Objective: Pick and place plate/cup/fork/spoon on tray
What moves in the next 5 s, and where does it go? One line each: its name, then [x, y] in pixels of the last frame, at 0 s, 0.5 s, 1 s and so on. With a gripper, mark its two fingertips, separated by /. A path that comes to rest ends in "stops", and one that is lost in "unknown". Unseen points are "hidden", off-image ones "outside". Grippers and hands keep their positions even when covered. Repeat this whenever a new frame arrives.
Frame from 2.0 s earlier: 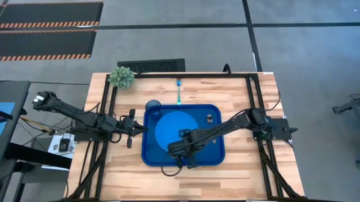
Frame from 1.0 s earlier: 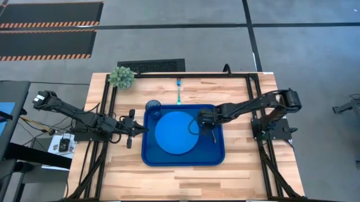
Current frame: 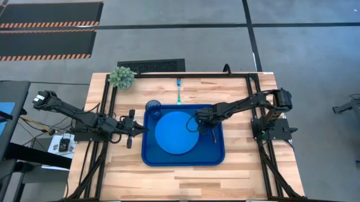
robot's left gripper: [149, 130]/[149, 130] [149, 130]/[149, 130] [149, 130]/[149, 130] [149, 130]/[149, 130] [148, 131]/[148, 131] [148, 131]/[148, 131] [148, 130]/[148, 130] [148, 130]/[148, 130] [149, 117]/[149, 117] [158, 91]/[158, 91] [169, 84]/[169, 84]
robot's right gripper: [209, 125]/[209, 125] [211, 124]/[211, 124] [209, 125]/[210, 125] [204, 121]/[204, 121] [196, 115]/[196, 115] [190, 113]/[190, 113] [191, 106]/[192, 106] [192, 95]/[192, 95] [194, 89]/[194, 89] [202, 88]/[202, 87] [206, 91]/[206, 91]

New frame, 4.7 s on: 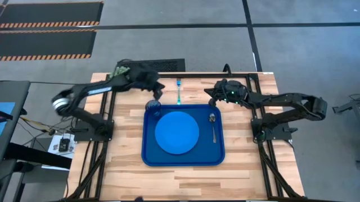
robot's left gripper: [164, 87]/[164, 87] [171, 82]/[171, 82] [174, 84]/[177, 87] [175, 83]/[179, 87] [174, 80]/[178, 83] [178, 80]/[181, 83] [179, 80]/[181, 82] [182, 85]/[182, 85] [182, 88]/[182, 88] [179, 90]/[179, 90] [174, 86]/[174, 86]

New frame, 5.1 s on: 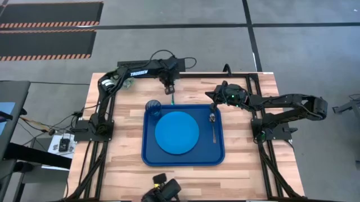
iridescent blue fork: [173, 92] [178, 92] [183, 92] [186, 93] [186, 93] [187, 93] [187, 93] [188, 92] [190, 91] [191, 89] [192, 88]
robot's left gripper: [171, 84]/[171, 84] [170, 85]/[173, 88] [172, 85]/[174, 88] [173, 86]/[173, 86] [177, 79]/[179, 82] [178, 78]/[181, 81] [180, 80]/[181, 81] [180, 81]/[180, 81] [183, 74]/[183, 74] stops
robot's right gripper: [205, 93]/[205, 93] [205, 93]/[205, 93] [205, 93]/[205, 93] [205, 93]/[205, 93] [205, 93]/[205, 93] [205, 93]/[205, 93] [205, 93]/[205, 93] [205, 94]/[205, 94] [204, 94]/[204, 93] [193, 87]/[197, 84] [189, 88]/[192, 85]

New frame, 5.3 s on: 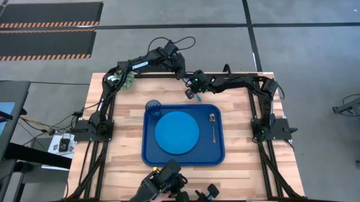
iridescent blue fork: [192, 88] [193, 88] [198, 87] [202, 94] [204, 112] [206, 129] stops
robot's left gripper: [185, 73]/[185, 73] [183, 66]/[184, 68] [183, 63]/[183, 64] [171, 74]/[171, 74] [150, 94]/[150, 94] [144, 101]/[144, 101] stops
robot's right gripper: [190, 87]/[191, 86] [191, 87]/[191, 86] [193, 82]/[193, 82] [200, 93]/[200, 93] [202, 120]/[202, 120] [205, 127]/[206, 127] [205, 127]/[206, 127] [204, 127]/[207, 127] [205, 127]/[206, 127] [205, 127]/[207, 127] [205, 125]/[209, 125]

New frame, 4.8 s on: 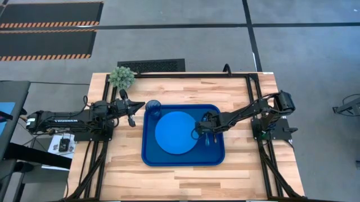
robot's right gripper: [206, 126]/[209, 126] [205, 121]/[207, 120] [208, 109]/[208, 109] [209, 112]/[209, 112] [207, 111]/[207, 111] [193, 105]/[193, 105] [205, 107]/[205, 106] [220, 109]/[220, 109] [225, 108]/[225, 108] stops

